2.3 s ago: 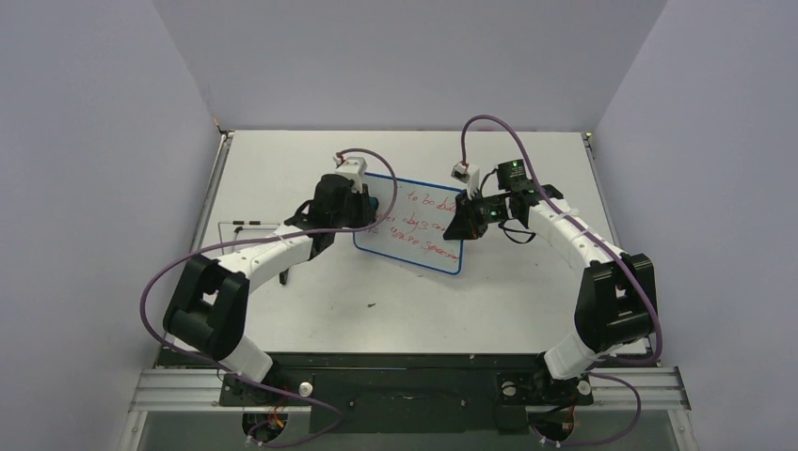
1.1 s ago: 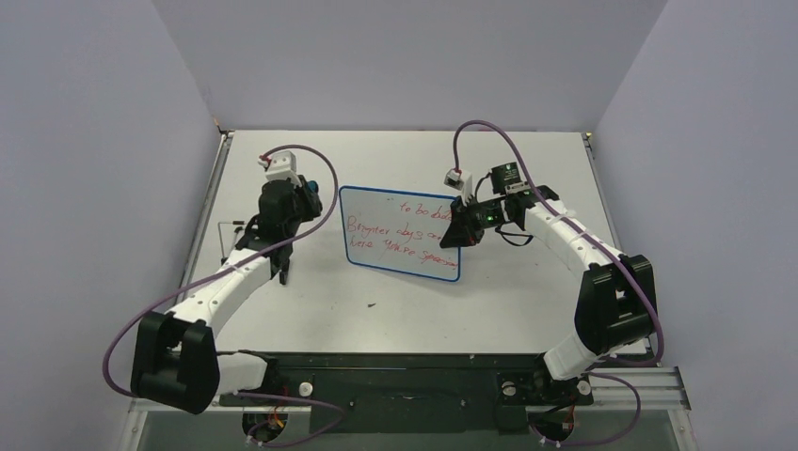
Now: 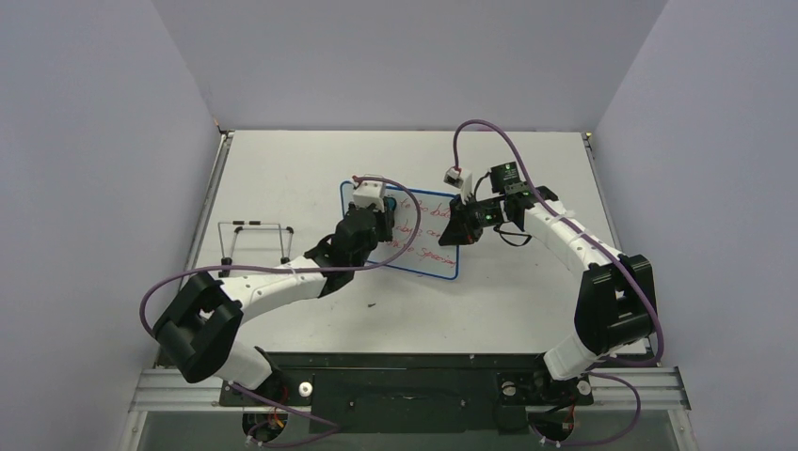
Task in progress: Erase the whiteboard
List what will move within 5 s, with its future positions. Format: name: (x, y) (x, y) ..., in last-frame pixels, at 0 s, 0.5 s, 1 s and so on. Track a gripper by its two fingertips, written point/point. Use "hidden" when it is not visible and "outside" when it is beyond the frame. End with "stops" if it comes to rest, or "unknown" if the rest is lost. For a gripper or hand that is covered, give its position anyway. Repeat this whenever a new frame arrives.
blue eraser: (389, 206) (398, 197) (402, 197) (418, 204) (419, 200) (415, 192) (419, 195) (420, 198) (417, 201) stops
robot's left gripper: (383, 209)/(390, 210) (399, 203)/(406, 204) (392, 198)/(398, 199) (411, 207)/(417, 209) (390, 196)/(397, 197) (409, 196)/(415, 197) (410, 198)/(416, 199) (410, 204)/(416, 206) (415, 207)/(422, 209) (414, 209)/(420, 211) (412, 217)/(418, 219)

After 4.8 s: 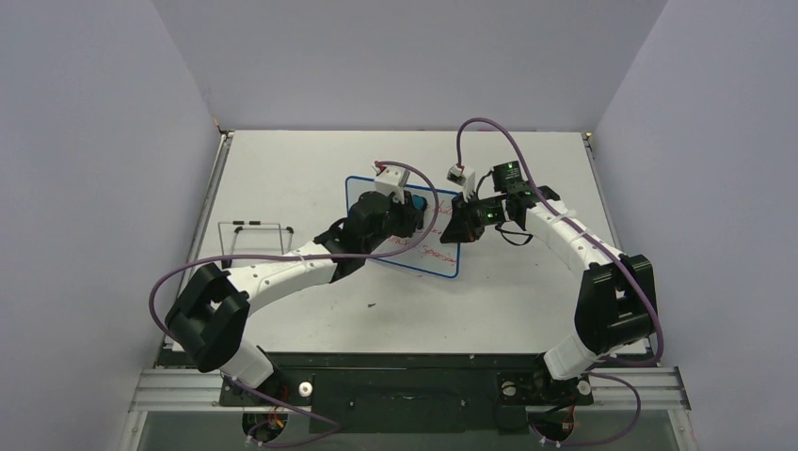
blue eraser: (418, 203) (418, 207) (423, 206) (426, 204) (415, 199) (420, 198) (431, 200) (416, 199) (368, 193) (372, 192) (412, 198)
robot's left gripper: (413, 209)/(420, 211) (412, 213)/(418, 215) (419, 211)/(425, 213) (421, 208)/(427, 210) (406, 203)/(412, 204) (416, 204)/(422, 205) (425, 205)/(432, 207) (407, 203)/(413, 205) (365, 199)/(371, 199) (352, 195)/(358, 194) (415, 207)/(421, 209)

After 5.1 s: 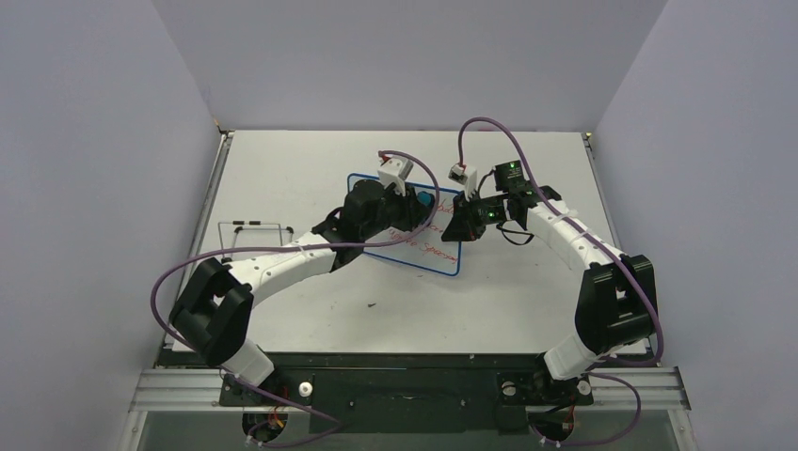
blue eraser: (424, 199) (381, 189) (393, 200) (431, 214) (434, 202) (439, 209) (438, 211) (437, 208) (442, 207) (444, 215) (448, 221)
robot's left gripper: (422, 205)/(428, 207) (372, 195)/(378, 195) (391, 207)/(397, 208) (432, 221)/(438, 224) (425, 204)/(432, 206) (434, 215)/(440, 218) (426, 206)/(433, 209) (426, 223)/(433, 226) (432, 210)/(438, 214) (432, 209)/(438, 213) (435, 223)/(440, 228)

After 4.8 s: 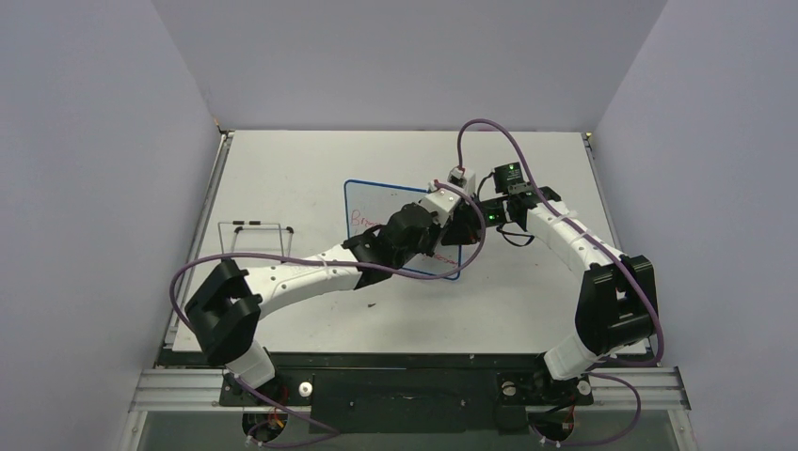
blue eraser: (444, 224) (453, 217) (455, 206) (435, 206) (435, 206) (456, 204) (454, 211) (436, 219) (404, 213) (373, 207) (355, 202)
robot's left gripper: (434, 223)/(440, 228) (435, 220)/(441, 224) (435, 209)/(441, 212) (425, 209)/(432, 212) (424, 209)/(430, 212) (442, 206)/(449, 210) (443, 211)/(449, 215) (439, 223)/(445, 227) (406, 207)/(412, 209) (354, 212)/(360, 213) (350, 202)/(356, 203)

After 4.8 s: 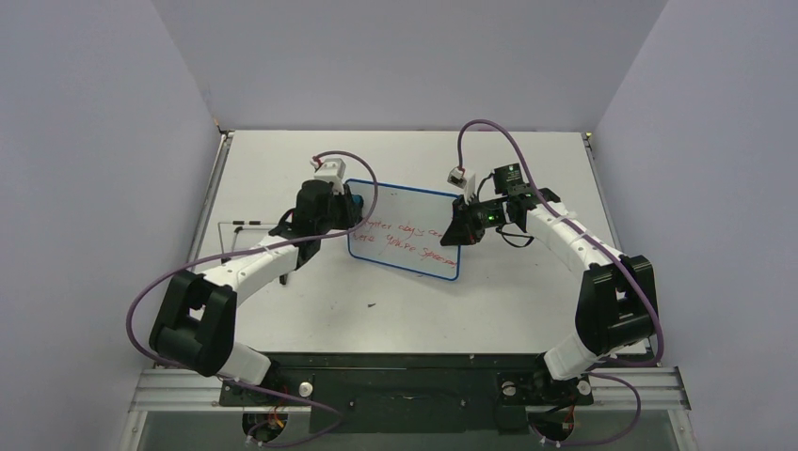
blue eraser: (357, 203) (352, 200) (348, 198) (381, 208) (377, 215) (373, 235) (366, 276) (352, 283) stops
robot's left gripper: (352, 208)/(358, 208) (357, 194)/(363, 194) (346, 204)/(352, 203) (380, 214)/(386, 215) (363, 202)/(369, 203) (378, 244)/(384, 245) (364, 275)/(370, 275) (347, 281)/(355, 282) (341, 282)/(359, 283) (346, 259)/(365, 263) (361, 171)/(381, 198)

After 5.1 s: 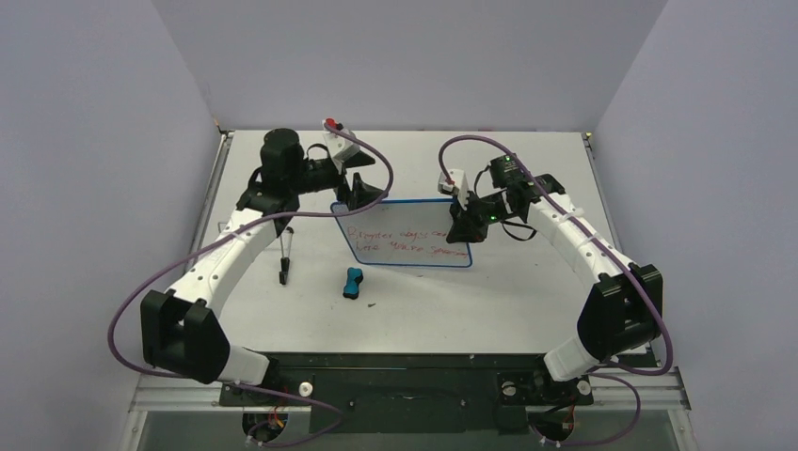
robot's left gripper: (375, 161)/(388, 192) (397, 183)/(396, 212) (408, 212)/(407, 216) (406, 211)/(406, 214) (405, 209)/(405, 211) (406, 210)/(406, 212) (405, 207)/(405, 209) (404, 205)/(404, 207) (402, 203)/(402, 205) (402, 205)/(402, 207) (403, 210)/(403, 212)
robot's right gripper: (447, 240)/(448, 237) (448, 238)/(448, 236) (448, 238)/(449, 235) (457, 244)/(460, 224) (459, 262)/(456, 239) (460, 256)/(453, 239) (464, 245)/(457, 225) (450, 241)/(450, 218) (446, 236)/(446, 223) (447, 234)/(447, 229) (448, 240)/(447, 236)

